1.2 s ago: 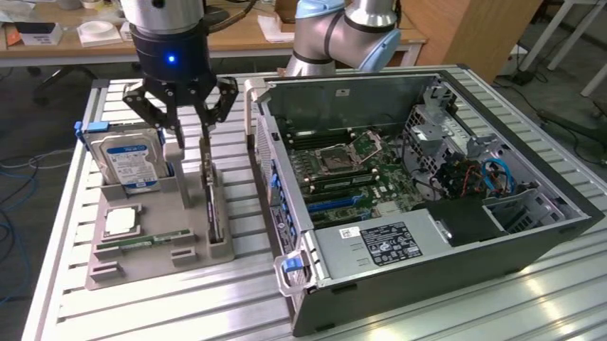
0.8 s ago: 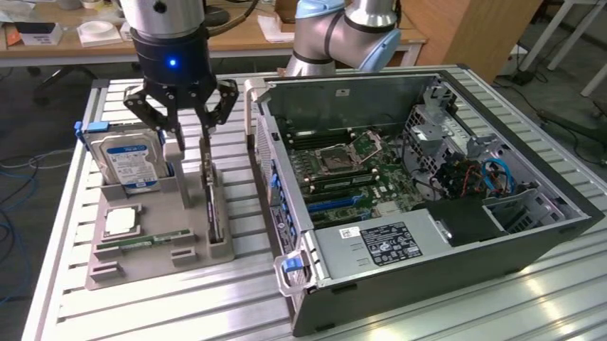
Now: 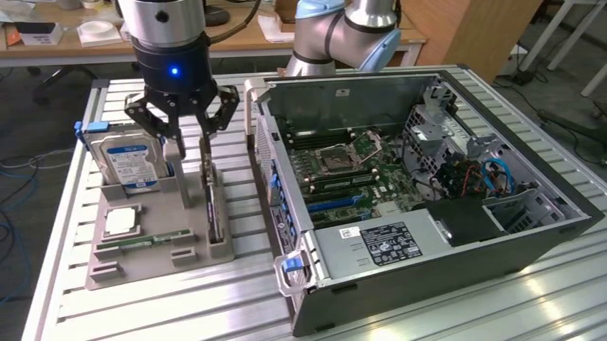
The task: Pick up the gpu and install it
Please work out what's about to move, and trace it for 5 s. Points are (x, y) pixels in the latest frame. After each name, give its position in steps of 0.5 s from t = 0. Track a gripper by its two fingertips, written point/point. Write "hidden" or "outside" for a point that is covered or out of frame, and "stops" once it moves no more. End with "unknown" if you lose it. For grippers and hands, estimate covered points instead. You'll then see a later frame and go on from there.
gripper: (207, 152)/(185, 155) (208, 156)/(185, 160) (208, 160)/(186, 163) (209, 162)/(186, 165) (209, 162)/(186, 165) (209, 162)/(186, 166) (211, 162)/(189, 166) (212, 164)/(190, 168) (212, 168)/(190, 172) (213, 173)/(191, 177) (214, 177)/(191, 182)

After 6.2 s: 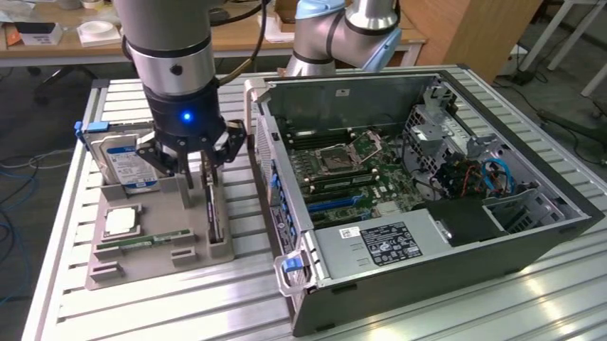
gripper: (214, 183)/(192, 187) (216, 192)/(194, 196) (216, 192)/(194, 196) (216, 192)/(194, 196) (216, 192)/(195, 197) (216, 194)/(195, 199) (216, 197)/(195, 201) stops

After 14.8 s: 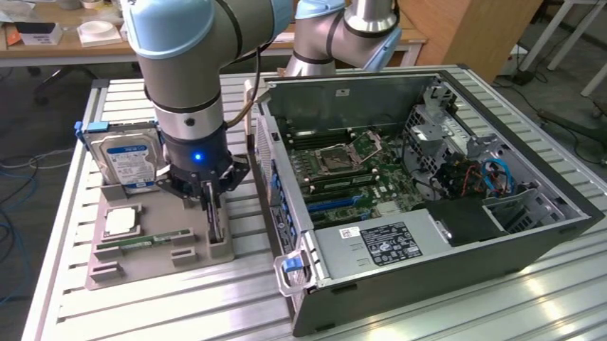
slim graphics card: (212, 209) (212, 209) (212, 209) (212, 209) (211, 206) (210, 202) (209, 199) (209, 197) (208, 195) stops
gripper: (217, 207)/(207, 209) (217, 207)/(207, 209) (217, 207)/(207, 209) (217, 207)/(207, 209) (216, 204)/(206, 206) (216, 200)/(205, 202) (215, 196)/(205, 198) (215, 193)/(204, 195) (215, 192)/(204, 194) stops

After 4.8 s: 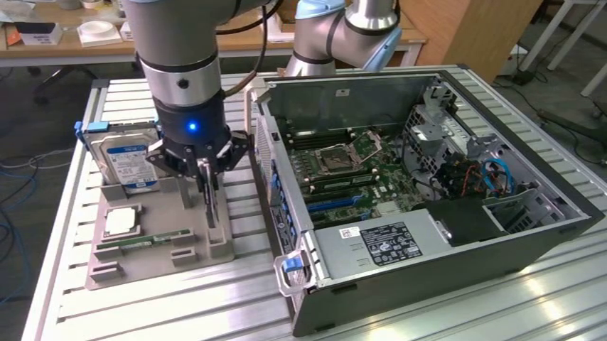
slim graphics card: (208, 192) (208, 190) (207, 187) (207, 185) (206, 182) (206, 180) (205, 177) (205, 175) (205, 172) (204, 169) (203, 166)
gripper: (214, 189)/(203, 191) (214, 187)/(203, 189) (214, 185)/(203, 186) (213, 183)/(202, 184) (213, 180)/(202, 182) (212, 178)/(201, 180) (212, 176)/(201, 178) (212, 174)/(201, 175) (211, 171)/(200, 173) (211, 168)/(200, 170) (211, 166)/(199, 168)

